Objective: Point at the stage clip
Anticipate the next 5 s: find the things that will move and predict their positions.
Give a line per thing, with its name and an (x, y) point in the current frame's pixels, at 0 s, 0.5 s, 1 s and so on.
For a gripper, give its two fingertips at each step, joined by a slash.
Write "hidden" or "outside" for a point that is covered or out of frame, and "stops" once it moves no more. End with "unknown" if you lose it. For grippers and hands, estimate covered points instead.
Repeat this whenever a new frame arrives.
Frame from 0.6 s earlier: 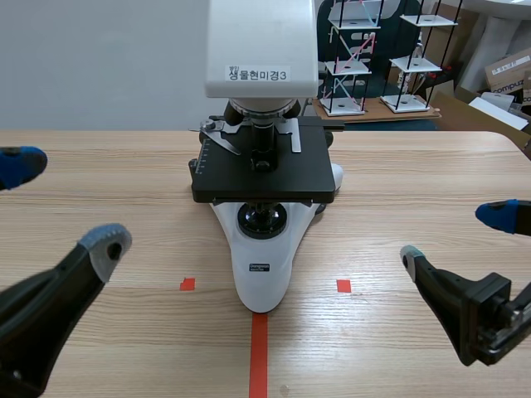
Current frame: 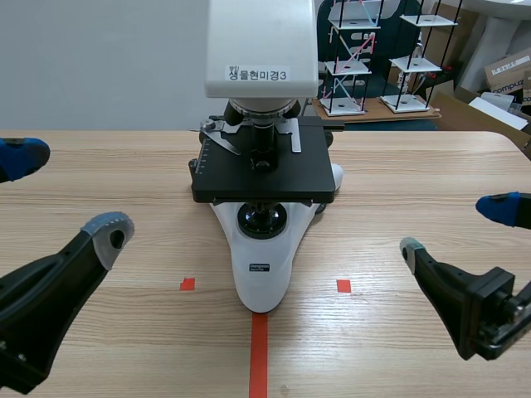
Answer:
robot's left gripper: (44, 156)/(115, 214) (44, 156)/(115, 214) (44, 156)/(115, 214) (44, 156)/(115, 214) (44, 156)/(115, 214) (44, 156)/(115, 214) (44, 156)/(115, 214) (62, 209)/(62, 209) (117, 132)/(117, 132) (159, 120)/(159, 120) (174, 118)/(174, 118)

